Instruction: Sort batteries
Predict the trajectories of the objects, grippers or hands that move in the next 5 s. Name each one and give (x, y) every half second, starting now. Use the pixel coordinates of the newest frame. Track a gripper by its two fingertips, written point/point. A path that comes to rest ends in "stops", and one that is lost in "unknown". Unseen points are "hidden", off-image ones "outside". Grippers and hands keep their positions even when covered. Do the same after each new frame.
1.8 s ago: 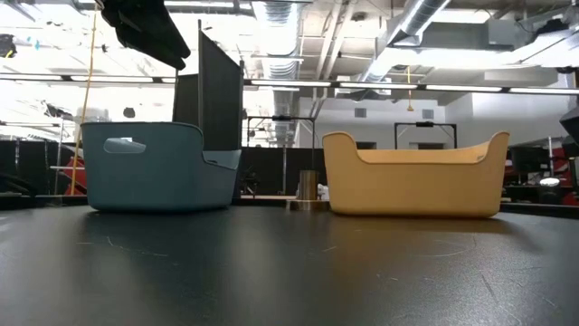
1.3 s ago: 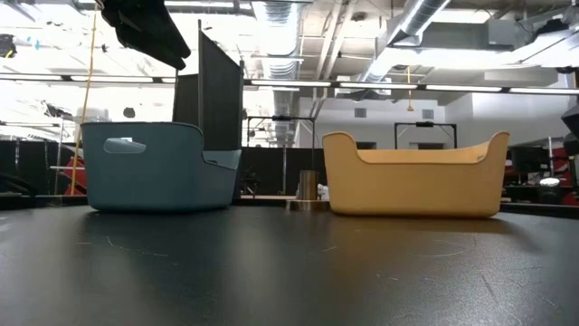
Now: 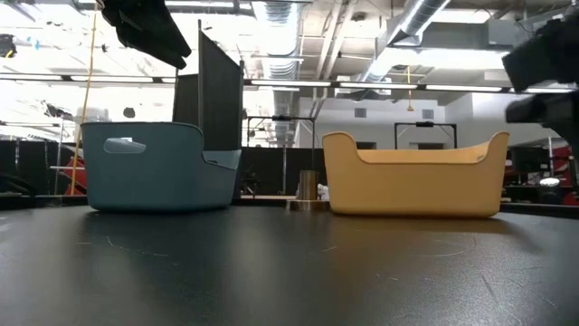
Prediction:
small dark battery: hidden hidden (392, 43) (396, 78) hidden hidden hidden hidden hidden hidden hidden
left gripper: (184, 67)/(189, 53) (184, 67)/(189, 53) (184, 67)/(190, 53) (184, 67)/(190, 53) (175, 61)/(181, 49) (161, 50)/(165, 43) (147, 40)/(149, 36) (159, 71)/(161, 66) (157, 73)/(158, 69) (144, 66)/(145, 61) (139, 64)/(140, 60)
right gripper: outside outside (391, 40)/(395, 43) (396, 76)/(400, 80) (412, 77)/(416, 80) (433, 39)/(437, 41) (455, 0)/(459, 1) (467, 39)/(470, 43) (470, 65)/(472, 70) (462, 72)/(464, 77) (459, 75)/(461, 80)

